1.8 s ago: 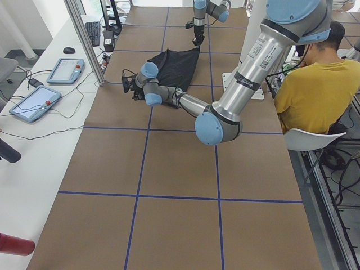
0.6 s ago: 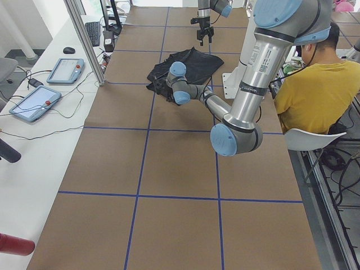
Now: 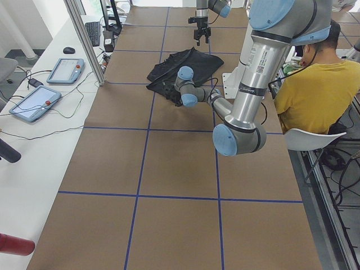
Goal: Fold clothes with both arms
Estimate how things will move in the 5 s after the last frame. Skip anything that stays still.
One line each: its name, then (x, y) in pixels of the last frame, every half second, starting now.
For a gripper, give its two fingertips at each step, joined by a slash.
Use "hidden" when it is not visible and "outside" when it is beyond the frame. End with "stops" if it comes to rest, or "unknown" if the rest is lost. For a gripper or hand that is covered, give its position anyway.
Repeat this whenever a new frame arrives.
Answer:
black T-shirt: (184, 73) (184, 73) (184, 73) (184, 73) (184, 73) (181, 74) (176, 76) (168, 79) (160, 82) (156, 83) (156, 83)
robot's left gripper: (176, 105)/(173, 97) (177, 106)/(174, 98) (178, 106)/(176, 99) (180, 106)/(177, 100) (179, 104)/(178, 102) (174, 101)/(174, 101) (147, 95)/(147, 95) (123, 88)/(123, 88) (115, 89)/(115, 89) (109, 92)/(109, 84) (115, 93)/(115, 82)
robot's right gripper: (199, 46)/(207, 44) (198, 46)/(206, 44) (198, 46)/(206, 44) (198, 46)/(206, 44) (198, 46)/(206, 44) (198, 46)/(206, 44) (196, 46)/(204, 44) (194, 45)/(202, 44) (191, 48)/(199, 46) (188, 56)/(196, 54) (190, 63)/(195, 59)

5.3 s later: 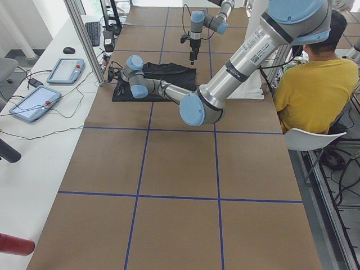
black T-shirt: (156, 83) (156, 83) (156, 83) (156, 83) (158, 82) (161, 81) stops
robot's left gripper: (119, 95)/(120, 85) (121, 98)/(122, 88) (122, 100)/(123, 90) (123, 101)/(123, 91) (123, 101)/(123, 91) (123, 101)/(123, 90) (123, 101)/(123, 90) (123, 99)/(123, 89) (127, 100)/(127, 89) stops
robot's right gripper: (193, 65)/(196, 60) (195, 70)/(194, 66) (193, 72)/(191, 68) (190, 72)/(189, 70) (188, 69)/(188, 69) (194, 67)/(194, 67) (196, 66)/(196, 63) (192, 68)/(192, 61) (187, 71)/(186, 64) stops

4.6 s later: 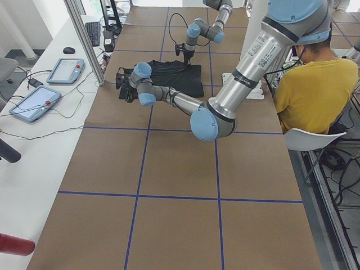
robot's right gripper: (186, 70)/(185, 66) (186, 69)/(185, 65) (188, 63)/(187, 59) (188, 61)/(188, 56) (189, 65)/(194, 62) (190, 66)/(197, 63) (190, 67)/(197, 64) (191, 68)/(197, 65) (191, 68)/(196, 65) (193, 67)/(193, 67) (194, 65)/(194, 65)

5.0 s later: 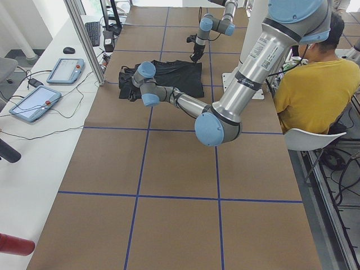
black T-shirt: (163, 80) (165, 79) (166, 79) (167, 78) (168, 78) (168, 78) (168, 78) (168, 78) (169, 77) (170, 75) (165, 76)
robot's left gripper: (129, 98)/(129, 87) (150, 95)/(148, 83) (183, 90)/(179, 79) (202, 95)/(198, 86) (211, 97)/(207, 89) (211, 96)/(207, 89) (210, 96)/(207, 91) (208, 92)/(208, 92) (208, 88)/(208, 88) (210, 74)/(210, 74) (187, 65)/(187, 65)
robot's right gripper: (194, 65)/(194, 65) (197, 61)/(197, 61) (198, 60)/(198, 60) (199, 60)/(199, 60) (199, 60)/(199, 60) (199, 60)/(199, 60) (199, 60)/(199, 60) (199, 60)/(199, 60) (199, 60)/(199, 59) (201, 53)/(201, 53) (185, 47)/(186, 47)

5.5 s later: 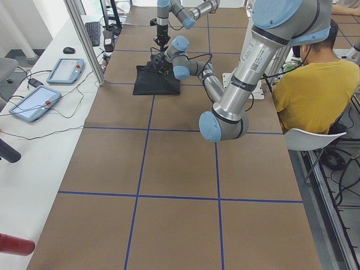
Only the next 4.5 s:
robot's left gripper: (156, 72)/(156, 72) (132, 83)/(132, 81) (126, 89)/(122, 76) (126, 87)/(127, 74) (116, 113)/(124, 101) (110, 156)/(123, 143) (127, 175)/(138, 159) (133, 178)/(143, 162) (132, 177)/(143, 161) (131, 174)/(142, 158)
robot's right gripper: (160, 52)/(160, 51) (137, 59)/(140, 58) (125, 58)/(134, 55) (127, 46)/(135, 43) (146, 21)/(150, 17) (167, 12)/(168, 8) (173, 9)/(173, 5) stops

